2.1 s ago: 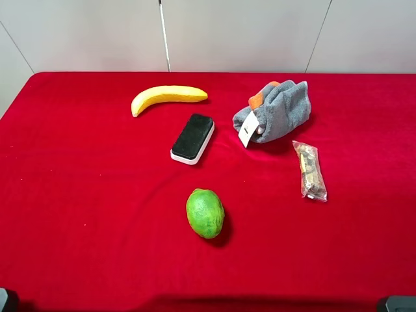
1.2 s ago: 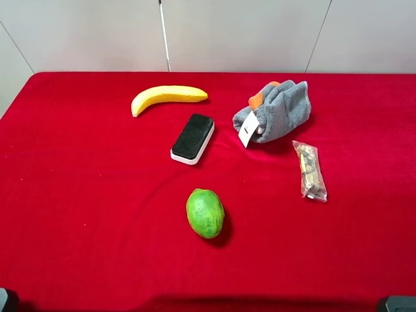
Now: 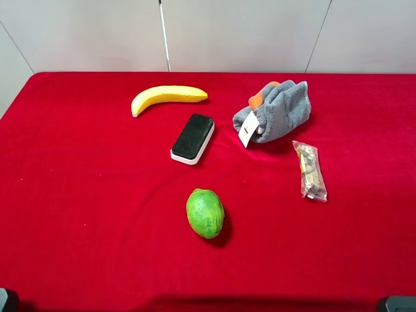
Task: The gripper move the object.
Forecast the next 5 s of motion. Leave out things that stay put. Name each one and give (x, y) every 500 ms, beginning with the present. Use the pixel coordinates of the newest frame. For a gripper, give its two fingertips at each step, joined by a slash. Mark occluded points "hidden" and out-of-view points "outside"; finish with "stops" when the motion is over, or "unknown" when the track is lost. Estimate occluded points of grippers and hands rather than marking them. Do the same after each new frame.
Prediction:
black robot gripper: outside outside outside outside outside (11, 97)/(44, 106) (40, 77)/(81, 86) (78, 72)/(123, 79) (119, 79)/(161, 88) (142, 99)/(183, 108) (159, 112)/(198, 123)

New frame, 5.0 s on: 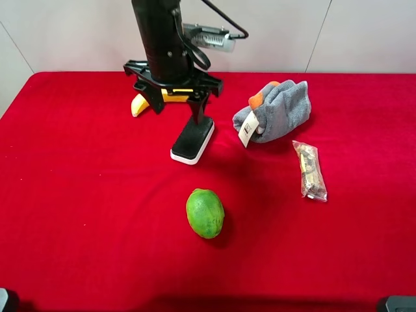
black robot gripper: (159, 112)/(198, 123) (168, 124)/(205, 135) (168, 122)/(205, 135) (165, 121)/(207, 137) (169, 127)/(209, 142) (172, 132)/(211, 146) (174, 132)/(213, 146) (177, 134)/(214, 149) (178, 134)/(216, 148) (180, 133)/(216, 146) (182, 134)/(213, 145)

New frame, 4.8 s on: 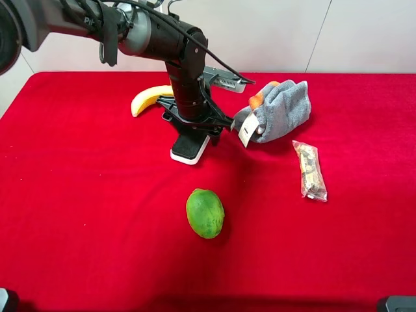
black and white board eraser: (193, 139) (191, 141) (190, 142) (187, 139) (171, 128) (148, 136) (125, 164) (119, 186) (117, 198) (114, 205) (112, 210)
black robot gripper: (182, 134)/(214, 145) (181, 135)/(211, 146) (181, 136)/(208, 146) (178, 132)/(203, 143) (161, 122)/(188, 134) (138, 128)/(167, 142) (118, 154)/(147, 169) (113, 176)/(141, 190) (111, 188)/(138, 202) (108, 195)/(135, 209) (106, 200)/(134, 214)

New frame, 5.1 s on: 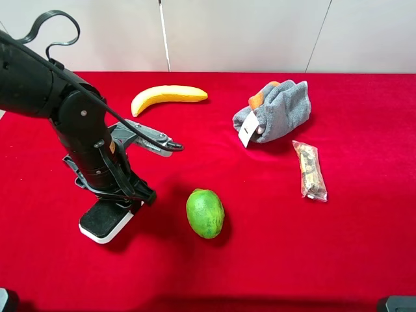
black robot gripper: (107, 200)/(134, 214) (106, 200)/(133, 214) (105, 201)/(133, 215) (103, 200)/(136, 216) (98, 197)/(141, 219) (93, 192)/(140, 215) (86, 181)/(133, 203) (42, 175)/(94, 199) (4, 197)/(43, 222) (0, 212)/(12, 235) (0, 208)/(2, 227)

